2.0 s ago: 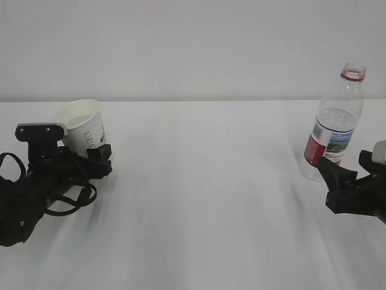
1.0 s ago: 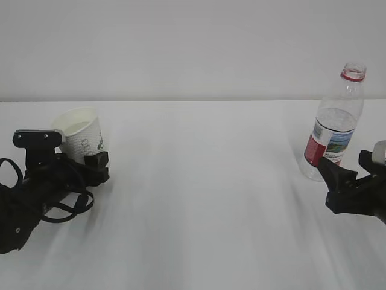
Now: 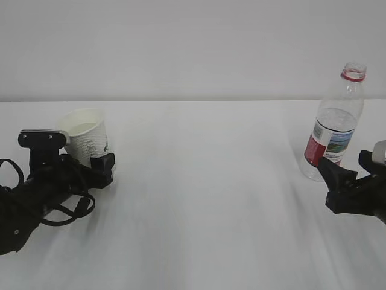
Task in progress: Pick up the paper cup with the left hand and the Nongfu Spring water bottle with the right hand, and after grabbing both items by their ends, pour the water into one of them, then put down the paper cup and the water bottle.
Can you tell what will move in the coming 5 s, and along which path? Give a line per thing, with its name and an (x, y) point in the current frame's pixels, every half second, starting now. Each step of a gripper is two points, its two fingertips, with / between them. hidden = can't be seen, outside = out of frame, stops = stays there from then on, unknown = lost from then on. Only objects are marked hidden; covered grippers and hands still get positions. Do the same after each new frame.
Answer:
white paper cup: (86, 144) (88, 145) (89, 153) (91, 155) stops
robot's left gripper: (84, 157)/(110, 157) (85, 156)/(112, 157) (84, 167)/(112, 170) (87, 169)/(118, 172) (87, 166)/(119, 169) (86, 173)/(117, 177) (77, 182)/(108, 186) (64, 185)/(97, 189) (60, 170)/(91, 176) (49, 139)/(82, 144) (33, 111)/(66, 115)
robot's right gripper: (324, 165)/(359, 159) (324, 165)/(359, 159) (324, 165)/(359, 159) (324, 165)/(359, 159) (324, 165)/(359, 159) (324, 165)/(359, 159) (324, 165)/(359, 159) (324, 165)/(359, 159) (325, 155)/(360, 148) (340, 127)/(377, 122) (343, 80)/(382, 76)

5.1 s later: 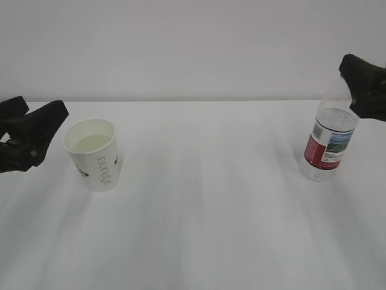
robot's left gripper: (28, 104)/(61, 108) (0, 73)/(32, 74) outside outside outside outside outside outside outside outside outside
robot's right gripper: (347, 67)/outside (370, 31)/outside outside outside outside outside stops

